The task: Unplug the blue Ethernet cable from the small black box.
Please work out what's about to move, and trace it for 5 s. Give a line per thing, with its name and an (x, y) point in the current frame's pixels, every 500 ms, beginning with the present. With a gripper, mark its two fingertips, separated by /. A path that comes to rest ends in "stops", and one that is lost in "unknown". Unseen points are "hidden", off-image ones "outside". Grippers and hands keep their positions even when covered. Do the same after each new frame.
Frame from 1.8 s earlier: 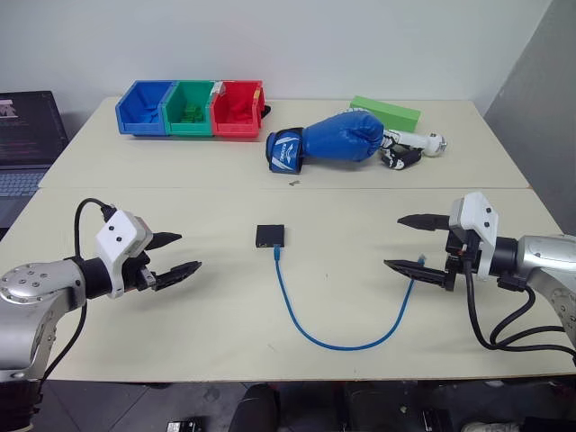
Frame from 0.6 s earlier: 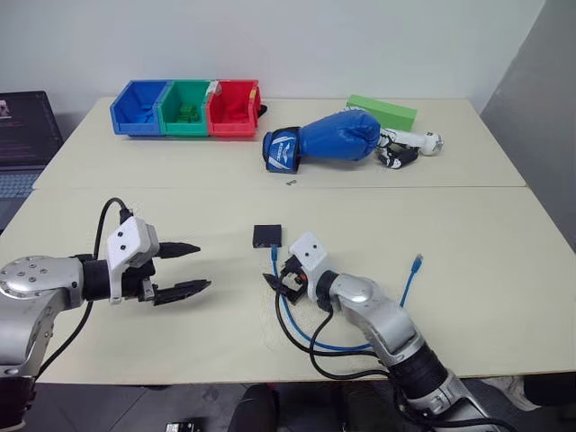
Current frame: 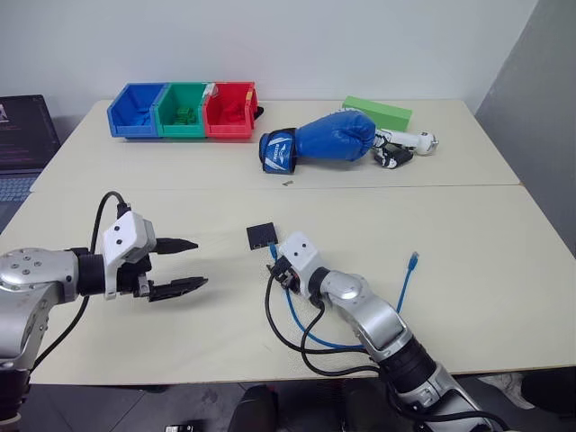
small black box: (262, 236) (272, 229) (268, 252) (263, 266) (264, 263) (269, 272) (272, 275) stops
blue Ethernet cable: (340, 306) (383, 276) (397, 265) (395, 264) (395, 262) (396, 271) (396, 276) stops
left gripper: (199, 245)/(209, 280) (216, 240)/(227, 264) (248, 246)/(257, 262) (266, 251)/(273, 262) (269, 254)/(275, 263) (273, 266)/(277, 277) (275, 270)/(279, 283) stops
right gripper: (276, 262)/(268, 266) (300, 234)/(297, 237) (303, 237)/(303, 241) (299, 244)/(300, 249) (299, 246)/(302, 258) (299, 245)/(298, 268) (295, 248)/(291, 272) (293, 256)/(290, 274) (295, 265)/(292, 272) (299, 265)/(295, 282) (296, 259)/(291, 274)

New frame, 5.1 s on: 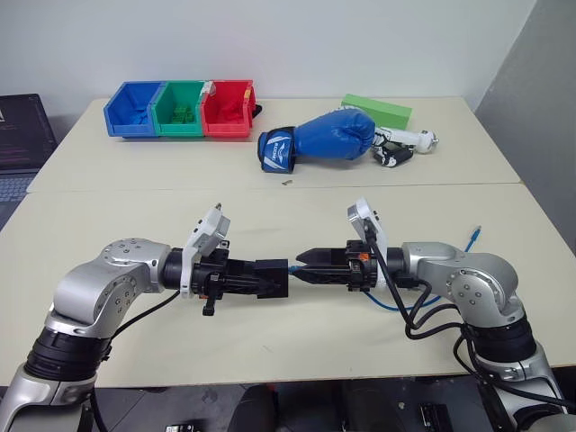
small black box: (272, 279) (272, 280) (271, 281) (272, 282) (273, 283) (274, 283) (274, 283) (275, 283) (257, 276) (252, 256) (225, 209)
blue Ethernet cable: (394, 277) (394, 278) (393, 279) (393, 280) (393, 281) (393, 280) (392, 280) (392, 281) (408, 281) (436, 272) (455, 264)
left gripper: (276, 273)/(281, 286) (276, 273)/(280, 287) (275, 274)/(279, 288) (276, 276)/(280, 289) (277, 276)/(281, 290) (278, 276)/(282, 290) (279, 276)/(283, 290) (279, 277)/(284, 291) (262, 271)/(266, 284) (256, 251)/(260, 261) (228, 203)/(233, 209)
right gripper: (295, 258)/(291, 273) (296, 262)/(292, 277) (297, 266)/(292, 278) (297, 269)/(293, 279) (301, 270)/(296, 285) (298, 270)/(293, 283) (295, 269)/(290, 280) (296, 271)/(292, 279) (328, 254)/(324, 260) (370, 227)/(358, 234) (390, 198)/(368, 218)

